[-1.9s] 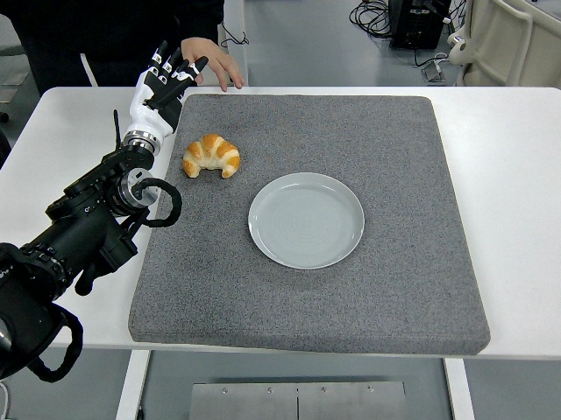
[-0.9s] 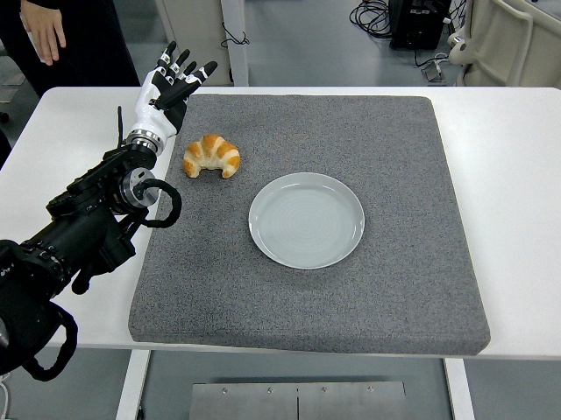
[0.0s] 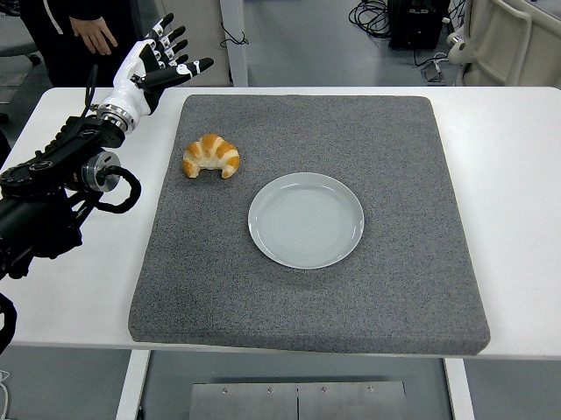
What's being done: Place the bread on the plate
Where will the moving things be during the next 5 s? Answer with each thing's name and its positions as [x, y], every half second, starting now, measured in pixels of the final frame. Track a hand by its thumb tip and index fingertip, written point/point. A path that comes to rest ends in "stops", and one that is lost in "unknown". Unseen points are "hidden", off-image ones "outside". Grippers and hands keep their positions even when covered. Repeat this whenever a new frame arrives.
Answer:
croissant: [211, 155] [211, 155] [211, 155] [211, 155] [211, 155] [211, 155] [211, 155] [211, 155] [213, 156] [209, 127] [203, 88]
white and black robot hand: [211, 61]/[172, 15] [219, 99]/[193, 43] [219, 132]/[212, 64] [208, 155]/[216, 82] [198, 168]/[213, 96] [209, 173]/[223, 102] [215, 175]/[230, 108] [216, 179]/[232, 120] [216, 172]/[232, 139] [214, 141]/[227, 113] [209, 102]/[222, 74]
human hand on the right: [76, 35]/[95, 52] [67, 32]/[84, 43] [64, 31]/[87, 45] [74, 41]/[97, 52] [82, 52]/[100, 55] [83, 64]/[103, 64] [87, 83]/[95, 81] [100, 77]/[106, 83] [108, 82]/[113, 84] [82, 78]/[89, 80] [60, 73]/[69, 76]
human hand on the left: outside outside [31, 21]/[10, 39] [38, 31]/[15, 46] [45, 45]/[21, 55] [38, 56]/[18, 64] [28, 64]/[12, 74] [29, 59]/[15, 71] outside outside outside

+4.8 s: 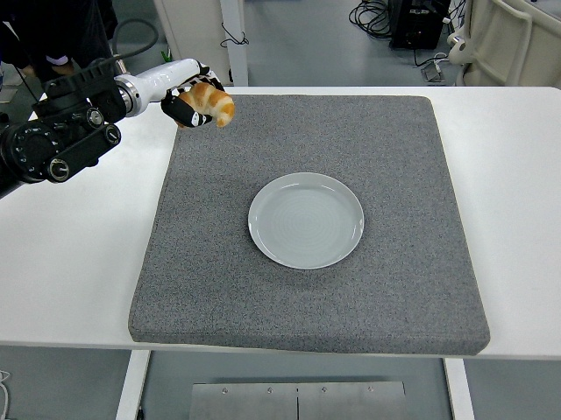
croissant: [205, 104] [199, 56] [226, 30] [290, 47] [318, 80] [314, 118] [311, 154] [304, 178] [309, 190] [307, 212] [304, 214]
white and black robot hand: [211, 118]/[224, 91] [205, 72]/[219, 41] [233, 48]/[250, 16] [293, 67]/[317, 32] [320, 99]/[348, 66] [316, 135]/[343, 106] [313, 170]/[339, 144] [305, 193]/[331, 170] [311, 206]/[337, 182] [307, 225]/[334, 204] [306, 227]/[331, 205]

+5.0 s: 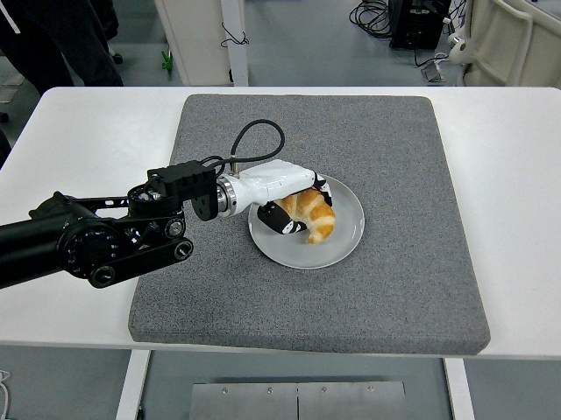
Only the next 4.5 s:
white and black robot hand: [306, 227]/[331, 205] [305, 229]/[330, 208] [303, 232]/[332, 205] [306, 234]/[341, 192] [307, 237]/[345, 181] [313, 208]/[349, 129] [300, 138]/[298, 62] [263, 78]/[231, 22] [220, 45]/[175, 17] [207, 48]/[163, 30]

